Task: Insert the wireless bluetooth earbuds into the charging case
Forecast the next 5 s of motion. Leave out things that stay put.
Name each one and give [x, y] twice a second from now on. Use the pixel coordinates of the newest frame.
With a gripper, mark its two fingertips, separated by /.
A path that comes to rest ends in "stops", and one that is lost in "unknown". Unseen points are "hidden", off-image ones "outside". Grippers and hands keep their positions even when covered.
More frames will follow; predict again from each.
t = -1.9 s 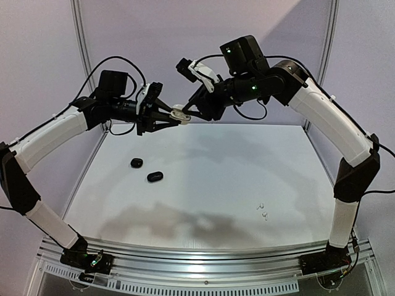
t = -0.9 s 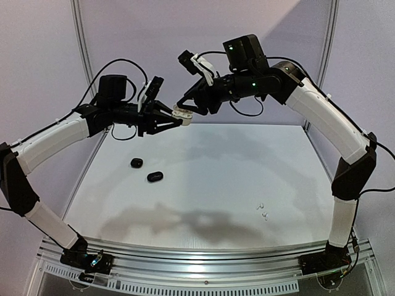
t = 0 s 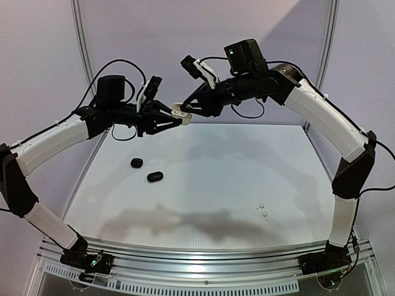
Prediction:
white earbud charging case: [181, 114] [180, 115] [180, 112] [180, 109] [180, 106] [179, 106] [177, 106] stops
robot's left gripper: [180, 118]/[179, 123] [179, 118]/[177, 123] [179, 117]/[176, 125] [179, 116]/[176, 124] [179, 114]/[176, 119] [180, 113]/[176, 120] [177, 111]/[172, 117] [176, 109]/[171, 116] [177, 109]/[172, 117] [177, 109]/[173, 116] [176, 111]/[174, 115]
robot's right gripper: [182, 108]/[185, 104] [182, 108]/[183, 106] [182, 107]/[183, 105] [182, 101]/[184, 99] [182, 100]/[184, 98] [182, 98]/[183, 96] [179, 100]/[181, 97] [179, 97]/[180, 94] stops

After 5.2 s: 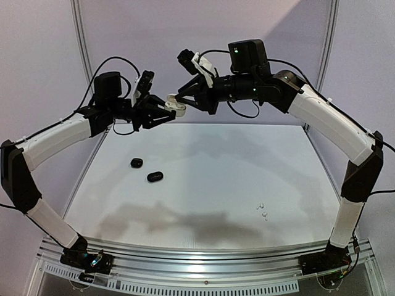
white earbud charging case: [175, 105] [175, 109] [175, 113] [175, 115] [175, 118] [177, 123] [177, 123] [176, 123] [172, 121] [166, 118] [165, 118]
white earbud: [265, 216] [265, 216] [265, 216] [265, 216] [265, 216] [265, 216] [265, 216] [258, 205] [225, 150] [181, 114] [168, 111]
robot's left gripper: [176, 112]/[174, 117] [175, 115]/[173, 121] [176, 121]/[175, 126] [174, 120]/[174, 124] [176, 128]/[176, 132] [177, 130]/[177, 134] [177, 130]/[177, 134] [177, 130]/[177, 134] [173, 128]/[174, 132] [167, 122]/[171, 127] [166, 122]/[169, 126]
robot's right gripper: [176, 98]/[179, 93] [176, 100]/[180, 94] [171, 92]/[179, 83] [245, 137]/[257, 139] [259, 196]/[272, 195] [257, 211]/[267, 210] [262, 214]/[268, 213] [263, 214]/[266, 213] [221, 145]/[224, 144] [176, 107]/[178, 105] [165, 107]/[167, 103]

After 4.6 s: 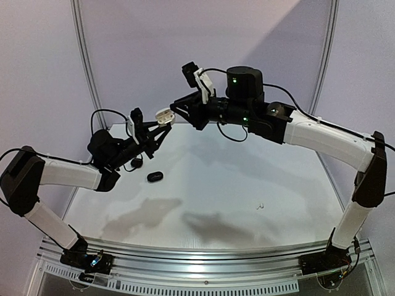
white earbud: [172, 110] [167, 111] [166, 114] [167, 115] stops
robot's right gripper: [171, 107]/[174, 105] [164, 108]/[167, 104] [166, 112]/[168, 108] [166, 111]/[168, 108] [167, 113]/[170, 109] [167, 115]/[169, 111] [167, 116]/[169, 112] [167, 116]/[169, 111] [166, 115]/[169, 111] [166, 118]/[169, 112] [164, 119]/[169, 111]

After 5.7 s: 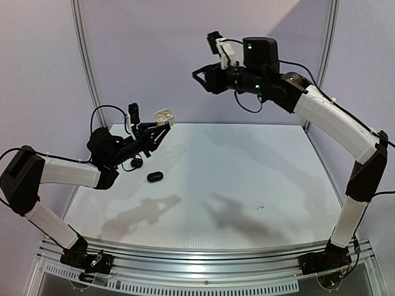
white earbud charging case: [164, 118] [161, 117] [159, 118] [158, 118] [157, 118] [157, 117] [157, 117] [158, 118] [158, 118] [156, 112] [154, 101]
white earbud: [168, 118] [166, 116] [164, 117] [163, 117] [162, 117] [162, 117] [162, 117] [163, 117] [163, 118] [161, 111] [159, 101]
white earbud: [260, 206] [260, 206] [260, 206] [260, 206] [261, 206] [265, 208] [265, 207] [260, 203] [256, 199] [219, 133] [181, 79]
robot's left gripper: [166, 124]/[168, 126] [163, 123]/[165, 126] [161, 124]/[163, 127] [160, 124]/[162, 127] [159, 124]/[162, 126] [159, 123]/[161, 126] [159, 123]/[161, 126] [159, 124]/[162, 127] [160, 125]/[162, 127] [158, 111]/[161, 114] [157, 105]/[161, 107]
robot's right gripper: [195, 75]/[205, 72] [253, 168]/[265, 170] [251, 198]/[264, 200] [253, 201]/[265, 202] [259, 206]/[271, 207] [260, 208]/[273, 207] [258, 206]/[267, 205] [259, 208]/[264, 207] [255, 200]/[259, 200] [210, 104]/[214, 104] [175, 64]/[179, 64]

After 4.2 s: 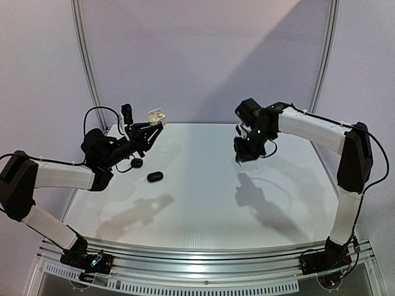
white earbud charging case: [157, 117] [155, 107] [154, 96] [160, 100] [155, 101] [152, 101] [152, 102] [153, 102] stops
white earbud: [162, 117] [160, 106] [159, 96] [163, 100] hidden hidden hidden hidden hidden hidden hidden
white earbud: [239, 162] [201, 108] [163, 54] [152, 70] [145, 83] [148, 87] [147, 94] [147, 99] [147, 103] stops
robot's left gripper: [159, 123]/[161, 126] [159, 106]/[162, 109] [156, 102]/[160, 105] [164, 104]/[168, 108] [159, 107]/[163, 111] [157, 107]/[161, 110] [157, 106]/[161, 110] [157, 107]/[161, 110] stops
robot's right gripper: [236, 161]/[240, 161] [191, 82]/[195, 82] [164, 48]/[168, 48] [154, 65]/[158, 64] [141, 79]/[145, 78] [148, 83]/[152, 82] [147, 92]/[151, 91] [146, 99]/[150, 98] [148, 101]/[152, 100] stops

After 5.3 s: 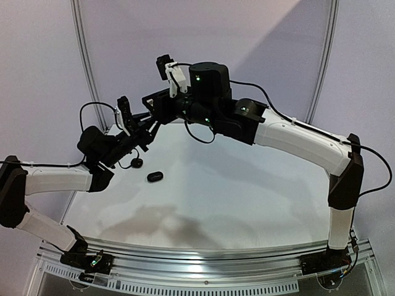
white earbud charging case: [156, 106] [157, 110] [157, 111] [157, 112] [157, 113] [157, 113] [157, 113] [157, 116] [157, 140] [156, 151] [157, 151]
robot's left gripper: [160, 112]/[163, 115] [162, 116]/[165, 119] [161, 117]/[164, 120] [161, 118]/[164, 121] [162, 119]/[164, 122] [162, 119]/[165, 122] [162, 119]/[164, 122] [162, 120]/[165, 124] [155, 146]/[156, 151] [151, 149]/[151, 153] [154, 147]/[154, 150]
robot's right gripper: [144, 100]/[155, 96] [146, 97]/[154, 94] [154, 98]/[156, 97] [155, 106]/[155, 106] [155, 108]/[155, 108] [156, 105]/[156, 105] [153, 112]/[153, 112] [154, 115]/[154, 115] [161, 88]/[161, 88] [168, 96]/[168, 96] [149, 128]/[149, 128]

